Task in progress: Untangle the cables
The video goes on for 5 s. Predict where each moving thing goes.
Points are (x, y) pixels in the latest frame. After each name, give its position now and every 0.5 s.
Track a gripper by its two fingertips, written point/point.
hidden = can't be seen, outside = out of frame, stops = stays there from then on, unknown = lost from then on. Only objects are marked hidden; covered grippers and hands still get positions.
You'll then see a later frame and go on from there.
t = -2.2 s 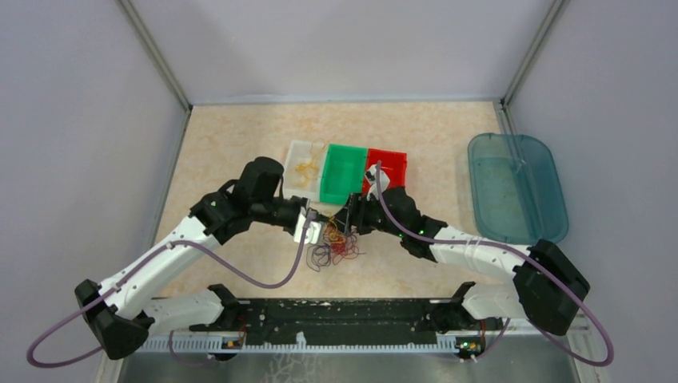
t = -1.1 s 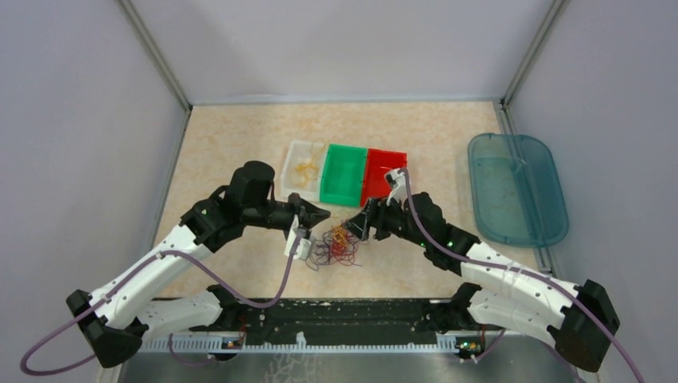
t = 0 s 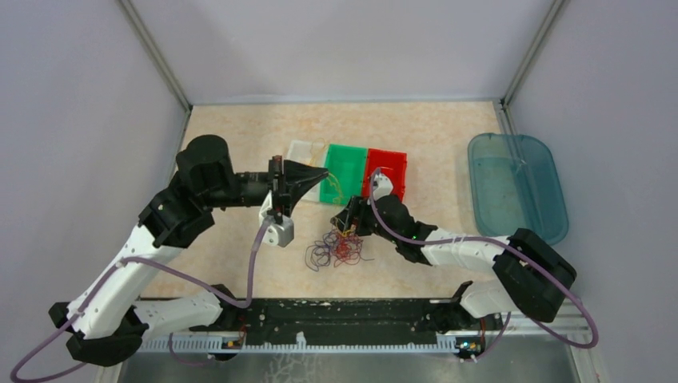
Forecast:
yellow cable: (341, 214) (332, 168) (303, 96) (307, 99) (313, 81) (317, 56) (325, 55) (340, 89) (324, 112) (315, 136) (307, 160)
red cable: (345, 249) (343, 254) (312, 237) (312, 226) (318, 235) (324, 248) (329, 259) (333, 265) stops
robot's left gripper: (329, 173)/(329, 173) (309, 103)/(309, 103) (245, 14)/(245, 14) (272, 39)/(272, 39) (283, 46)/(283, 46) (290, 37)/(290, 37) outside (300, 49)/(300, 49) (303, 82)/(303, 82) (286, 108)/(286, 108) (286, 120)/(286, 120)
robot's right gripper: (332, 220)/(348, 219) (330, 223)/(347, 222) (336, 227)/(354, 225) (329, 203)/(346, 192) (303, 192)/(316, 173) (303, 215)/(311, 209) (314, 235)/(322, 233) (322, 219)/(337, 213) (340, 212)/(359, 207) (347, 213)/(367, 210) (351, 212)/(371, 209)

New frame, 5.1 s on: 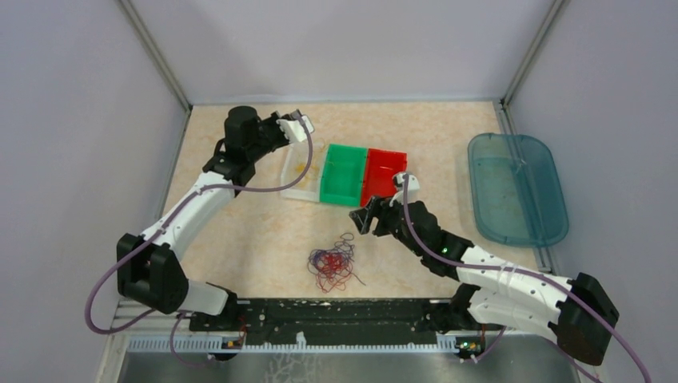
robot's left gripper: (286, 120)/(286, 120) (267, 104)/(267, 104) (271, 107)/(271, 107) (280, 125)/(280, 125) (297, 138)/(297, 138) (306, 151)/(306, 151) (309, 165)/(309, 165) (302, 148)/(313, 170) (300, 143)/(308, 172) (319, 250)/(312, 267) (331, 258)/(327, 266)

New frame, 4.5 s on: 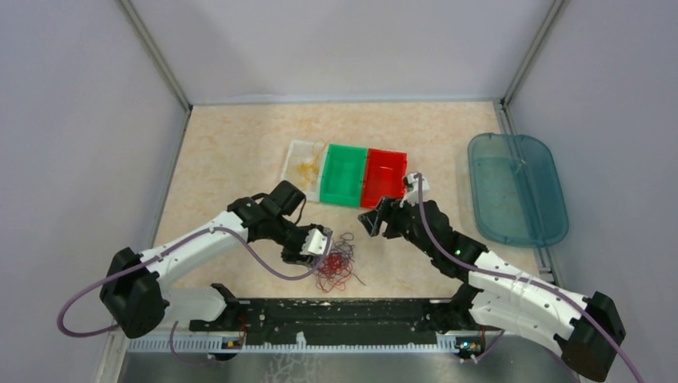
red cable: (334, 267) (335, 268) (336, 268) (340, 259) (342, 250) (342, 248) (342, 244) (335, 230) (343, 203) (324, 179) (296, 131)
purple cable: (333, 258) (333, 258) (333, 257) (332, 259) (331, 257) (329, 256) (329, 255) (331, 244) stops
robot's left gripper: (319, 252)/(313, 267) (331, 258)/(327, 266) (330, 255)/(330, 255) (334, 228)/(334, 228) (332, 212)/(332, 212) (330, 210)/(330, 210) (334, 208)/(334, 208) (336, 181)/(336, 181) (323, 136)/(323, 136) (292, 84)/(292, 84) (247, 8)/(247, 8)
robot's right gripper: (360, 215)/(379, 213) (363, 214)/(383, 212) (364, 215)/(383, 213) (351, 219)/(369, 214) (350, 222)/(365, 212) (344, 223)/(358, 213) (328, 212)/(344, 202) (316, 219)/(331, 211) (325, 233)/(340, 228) (326, 235)/(341, 231) (329, 237)/(344, 233)

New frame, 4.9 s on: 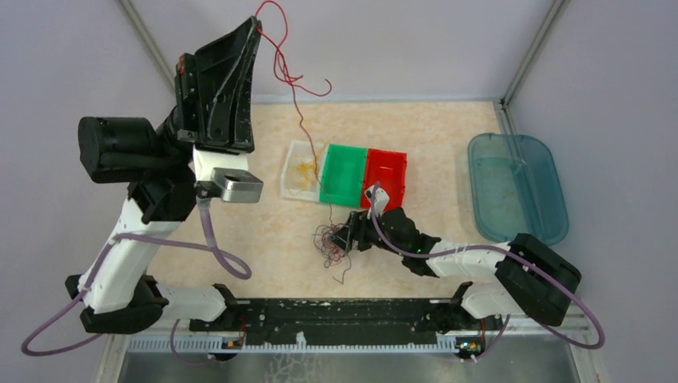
red cable: (304, 133) (262, 123) (262, 126) (304, 143) (308, 137) (319, 164) (335, 206) (341, 221) (340, 223) stops
robot's left gripper: (258, 22)/(258, 22) outside outside (255, 29)/(255, 29) (267, 12)/(267, 12) (274, 22)/(274, 22) (329, 168)/(329, 168) (332, 204)/(332, 208) (333, 194)/(333, 227) (319, 182)/(327, 222) (334, 201)/(337, 222)
robot's right gripper: (328, 237)/(343, 232) (330, 238)/(345, 234) (338, 241)/(354, 237) (327, 233)/(338, 215) (320, 248)/(323, 238) (321, 233)/(321, 233) (337, 191)/(337, 191) (335, 192)/(335, 192) (335, 195)/(335, 194) (332, 199)/(332, 199) (328, 202)/(328, 201)

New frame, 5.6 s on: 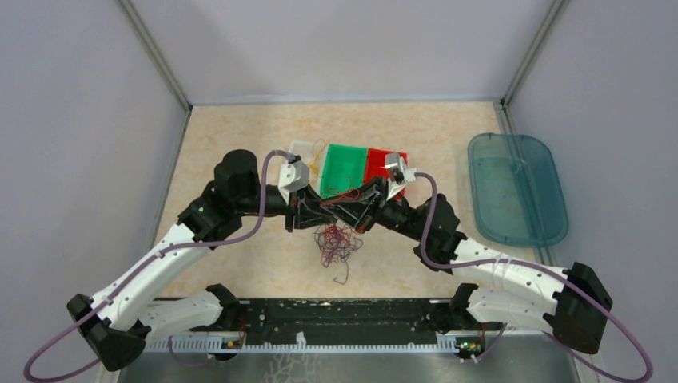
red cable: (336, 230) (331, 230) (324, 224) (313, 215) (324, 216) (323, 207) (315, 180) (263, 135) (220, 125) (238, 140) (242, 149)
purple cable: (339, 244) (338, 246) (336, 246) (333, 246) (336, 244) (336, 244) (337, 245) (333, 247) (328, 248) stops
robot's left gripper: (337, 214)/(337, 220) (336, 218)/(336, 218) (330, 200)/(330, 200) (321, 185)/(321, 185) (323, 193)/(323, 193) (324, 188)/(324, 188) (308, 147)/(308, 147) (237, 69)/(237, 69) (147, 3)/(147, 3) (197, 39)/(197, 39) (223, 55)/(223, 55)
robot's right gripper: (320, 201)/(321, 201) (312, 202)/(313, 201) (317, 227)/(318, 202) (329, 230)/(334, 210) (314, 200)/(326, 184) (313, 203)/(324, 193) (320, 221)/(329, 215) (321, 232)/(328, 227) (328, 239)/(337, 234) (318, 212)/(336, 191) (291, 225)/(300, 196)

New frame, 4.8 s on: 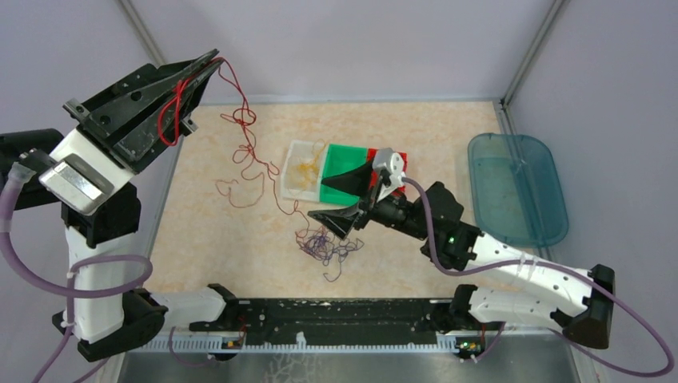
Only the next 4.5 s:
red cable: (242, 148) (243, 149) (257, 151) (272, 152) (243, 159) (287, 178) (289, 186) (300, 187) (302, 188) (294, 184)
robot's left gripper: (219, 54)/(219, 54) (222, 56)/(222, 56) (223, 56)/(223, 56) (248, 56)/(248, 56) (232, 58)/(232, 58) (281, 106)/(281, 106) (299, 126)/(299, 126) (304, 137)/(304, 137) (309, 134)/(309, 134) (287, 116)/(287, 116)
robot's right gripper: (308, 210)/(321, 181) (278, 219)/(283, 201) (273, 201)/(275, 198) (294, 206)/(294, 206) (304, 232)/(316, 216) (328, 180)/(338, 147) (291, 159)/(304, 136) (299, 135)/(316, 119) (281, 157)/(299, 143) (298, 190)/(309, 182)

